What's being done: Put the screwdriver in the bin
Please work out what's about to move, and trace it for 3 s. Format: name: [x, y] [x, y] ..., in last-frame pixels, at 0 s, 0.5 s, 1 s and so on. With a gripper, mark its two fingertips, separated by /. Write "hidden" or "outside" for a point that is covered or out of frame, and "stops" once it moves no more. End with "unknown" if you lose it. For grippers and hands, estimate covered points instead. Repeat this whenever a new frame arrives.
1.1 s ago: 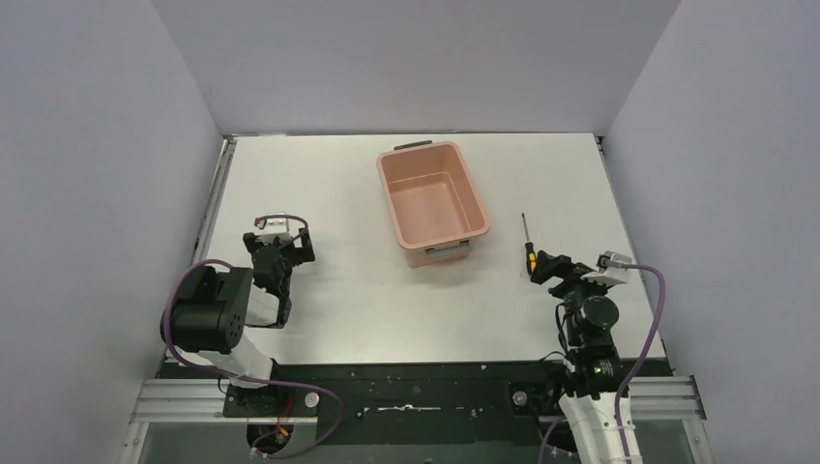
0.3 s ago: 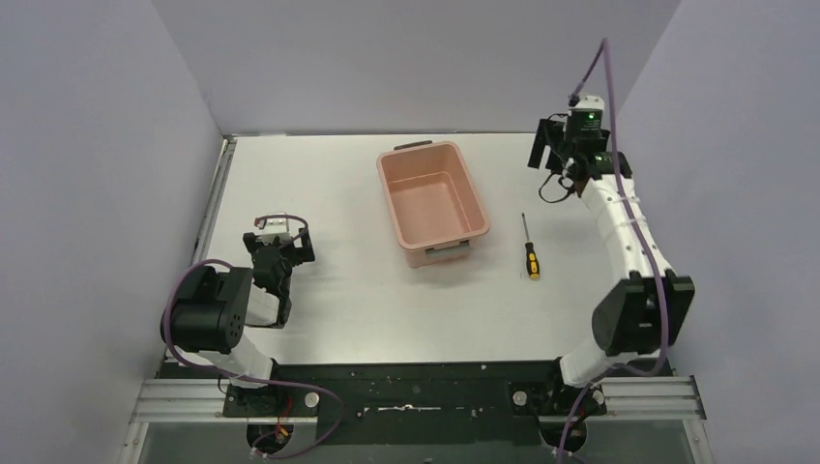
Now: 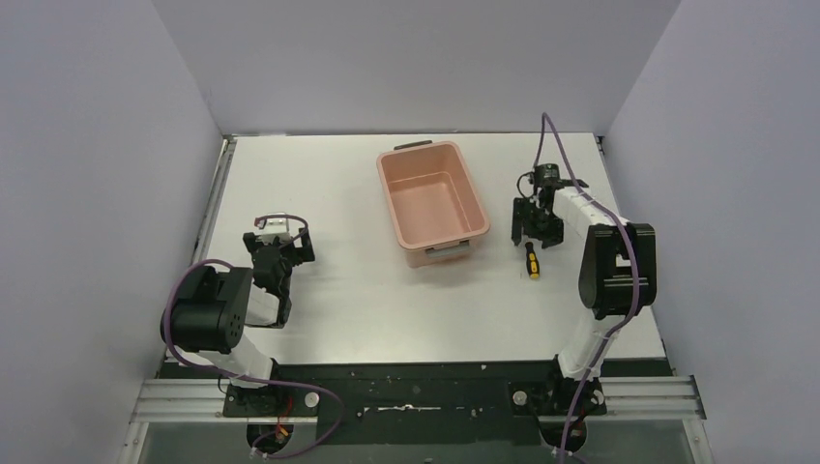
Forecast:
black and yellow screwdriver: [529, 247] [532, 225] [539, 183] hidden hidden [424, 222] [424, 222]
right gripper: [516, 244]/[546, 246] [528, 232]/[537, 232] [534, 188]/[542, 188] [468, 197]/[478, 198] [428, 234]/[437, 234] [413, 238]/[441, 233] [435, 199]/[469, 199]

